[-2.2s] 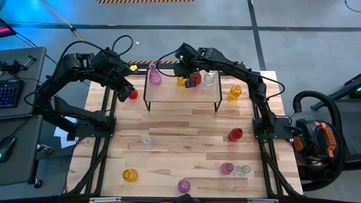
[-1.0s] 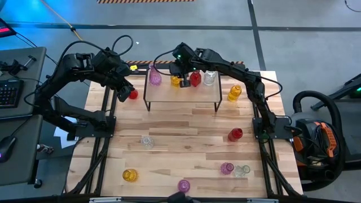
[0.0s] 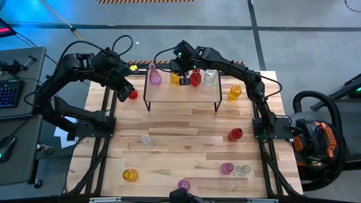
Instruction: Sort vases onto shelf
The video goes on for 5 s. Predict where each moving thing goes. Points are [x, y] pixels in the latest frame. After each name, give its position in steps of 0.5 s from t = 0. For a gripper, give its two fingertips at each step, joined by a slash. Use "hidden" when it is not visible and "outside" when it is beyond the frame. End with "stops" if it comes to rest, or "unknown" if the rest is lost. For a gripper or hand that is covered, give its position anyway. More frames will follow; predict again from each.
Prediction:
robot's right gripper: [175, 71]/[175, 67] [175, 67]/[175, 64] [185, 67]/[185, 64] [194, 70]/[194, 67] [196, 70]/[196, 67] [195, 70]/[195, 67] [194, 70]/[194, 66] [193, 68]/[193, 65] [195, 67]/[195, 64] [205, 68]/[206, 65] [208, 67]/[209, 64]

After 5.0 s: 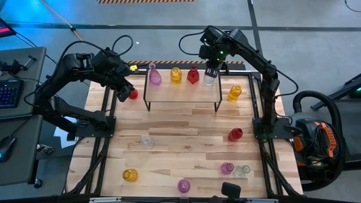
robot's right gripper: [208, 67]/[209, 64] [214, 72]/[215, 69] [213, 70]/[214, 67] [212, 71]/[213, 68] [213, 71]/[214, 68] [213, 71]/[214, 68] [212, 70]/[213, 67] [214, 70]/[215, 67] [213, 72]/[213, 69] [205, 83]/[205, 79] [203, 93]/[204, 90]

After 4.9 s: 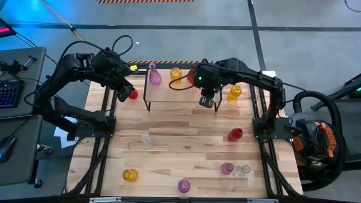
yellow glass vase: [235, 93] [235, 93] [235, 93] [235, 93] [235, 93] [235, 93] [235, 93] [237, 94] [239, 89] [237, 80] [225, 79]
robot's right gripper: [203, 93]/[204, 90] [203, 93]/[205, 90] [225, 83]/[227, 80] [231, 84]/[233, 82] [233, 89]/[237, 87] [233, 90]/[236, 88] [235, 89]/[237, 88] [238, 89]/[238, 89] [240, 85]/[240, 85] [242, 74]/[242, 74] [238, 73]/[238, 73]

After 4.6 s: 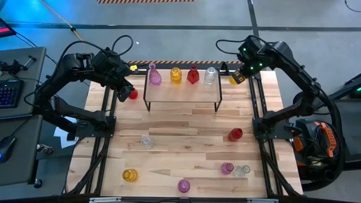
yellow glass vase: [237, 78] [222, 79] [206, 80] [193, 82] [183, 86] [180, 91] [181, 90] [182, 89] [182, 89] [179, 89] [177, 89]
robot's right gripper: [241, 74]/[241, 74] [236, 74]/[236, 74] [217, 78]/[217, 78] [196, 83]/[196, 83] [188, 84]/[188, 84] [185, 88]/[185, 88] [184, 86]/[184, 85] stops

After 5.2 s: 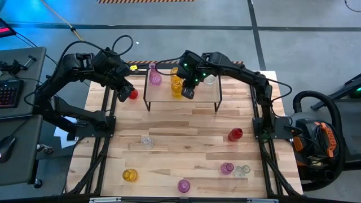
robot's right gripper: [183, 87]/[183, 86] [182, 90]/[182, 89] [181, 89]/[181, 87] [183, 86]/[183, 85] [180, 92]/[180, 91] [176, 94]/[177, 92] [177, 90]/[177, 89] [178, 90]/[178, 89] [183, 96]/[183, 95] [197, 101]/[198, 100] [215, 116]/[216, 115]

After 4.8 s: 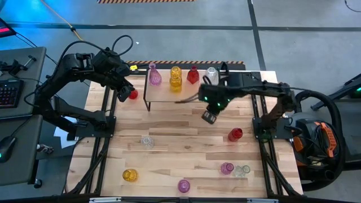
red cylindrical vase: [235, 135] [235, 135] [235, 135] [235, 135] [235, 135] [233, 135] [229, 129] [220, 114] [210, 98] [202, 88] [197, 86]
robot's right gripper: [210, 111]/[211, 110] [224, 122]/[226, 120] [234, 128]/[238, 126] [239, 131]/[242, 128] [239, 132]/[241, 130] [238, 131]/[238, 131] [235, 126]/[235, 126] [227, 108]/[227, 108] [214, 91]/[214, 91] [205, 82]/[205, 82] [202, 80]/[202, 80]

